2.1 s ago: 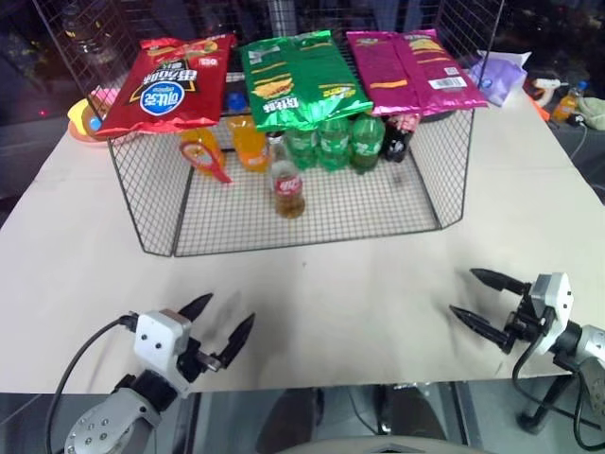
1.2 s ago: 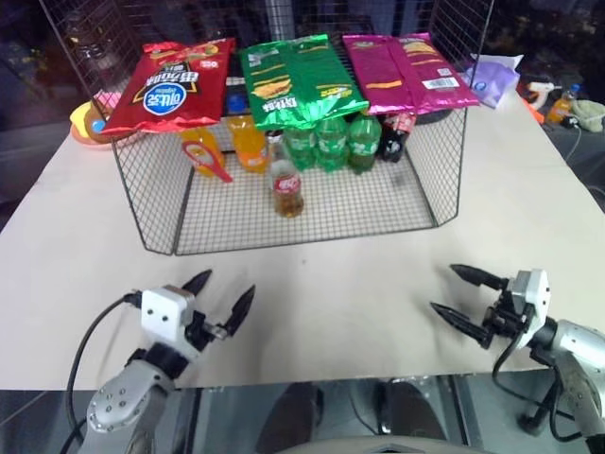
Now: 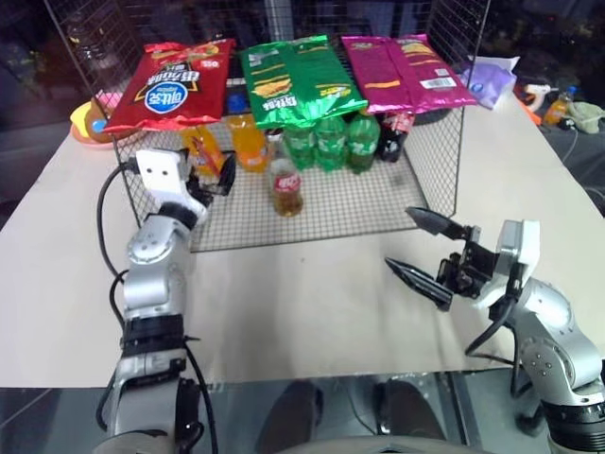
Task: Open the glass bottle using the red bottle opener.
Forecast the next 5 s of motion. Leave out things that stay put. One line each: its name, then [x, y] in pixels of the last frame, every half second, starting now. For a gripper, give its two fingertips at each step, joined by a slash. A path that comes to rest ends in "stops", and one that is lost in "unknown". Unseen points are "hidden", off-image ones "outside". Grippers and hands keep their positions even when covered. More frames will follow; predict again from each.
red bottle opener: [204, 156] [203, 160] [200, 160] [193, 156] [182, 154] [196, 154] [259, 159] [298, 178] [336, 196] [353, 205] [361, 205]
left gripper: [184, 151]/[233, 152] [192, 150]/[240, 151] [192, 150]/[224, 150] [190, 138]/[198, 141] [175, 137]/[184, 138] [197, 135]/[206, 138] [277, 139]/[285, 143] [320, 161]/[328, 165] [364, 184]/[371, 187] [383, 194]/[390, 197] [365, 186]/[378, 197]
right gripper: [406, 209]/[385, 258] [405, 210]/[382, 259] [402, 213]/[380, 261] [401, 214]/[378, 261] [402, 213]/[378, 259] [397, 216]/[376, 262] [387, 223]/[368, 268] [371, 225]/[356, 259] [355, 226]/[344, 250] [348, 232]/[344, 241] [357, 233]/[355, 238]

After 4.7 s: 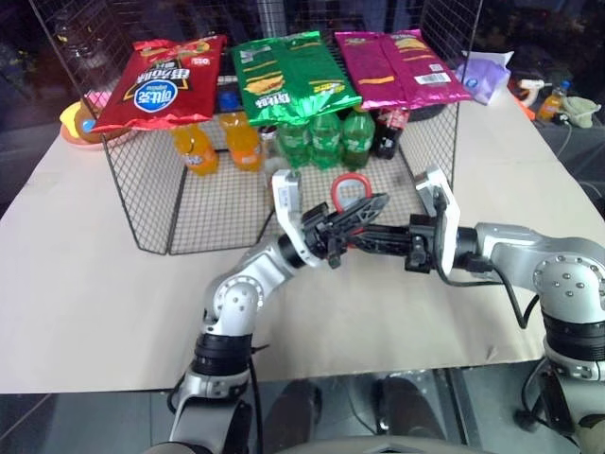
red bottle opener: [352, 205] [370, 205] [427, 197] [423, 199] [421, 203] [431, 204] [436, 201] [434, 201] stops
glass bottle: [280, 177] [280, 177] [280, 177] [281, 176] [282, 175] [305, 202] [331, 240] stops
bottle cap: [268, 130] [268, 130] [268, 130] [269, 130] [271, 130] [293, 157] [328, 200] [331, 204] stops
left gripper: [382, 193]/[389, 197] [351, 181]/[369, 197] [265, 176]/[312, 198] [263, 166]/[305, 185] [264, 163]/[302, 176] [290, 190]/[328, 206] [319, 223]/[355, 249] [320, 210]/[359, 244] [325, 205]/[366, 241] stops
right gripper: [348, 233]/[345, 239] [366, 233]/[363, 237] [420, 219]/[416, 224] [416, 221]/[413, 226] [416, 225]/[412, 230] [426, 225]/[422, 229] [431, 221]/[427, 226] stops

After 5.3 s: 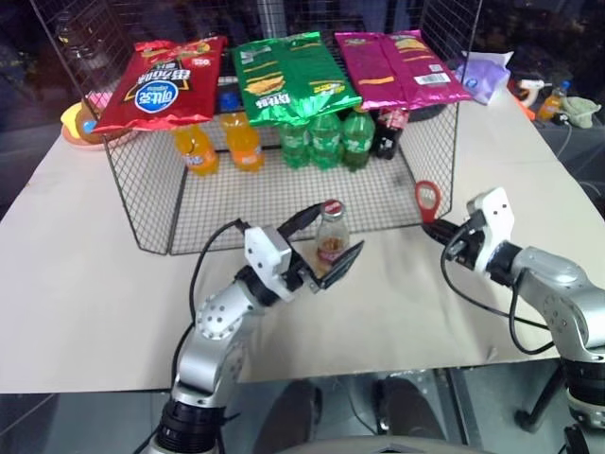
red bottle opener: [427, 201] [425, 199] [423, 196] [371, 198] [351, 203] [346, 198] [344, 188] [381, 184] [372, 213] [381, 231] [392, 253]
bottle cap: [333, 207] [334, 207] [336, 206] [337, 206] [337, 204] [337, 201] [337, 196] hidden hidden hidden [277, 236]
left gripper: [322, 202]/[364, 240] [323, 205]/[354, 234] [326, 211]/[347, 229] [326, 212]/[346, 227] [327, 210]/[346, 225] [328, 209]/[347, 224] [330, 208]/[348, 222] [329, 207]/[348, 222] [318, 206]/[355, 239] [292, 228]/[330, 256] [261, 255]/[298, 278]
right gripper: [425, 220]/[422, 225] [424, 218]/[420, 223] [422, 214]/[418, 220] [382, 202]/[377, 212] [364, 198]/[363, 211] [360, 184]/[360, 198] [362, 162]/[364, 175] [391, 186]/[387, 195] [380, 222]/[372, 229] [399, 242]/[386, 258] [422, 267]/[402, 294]

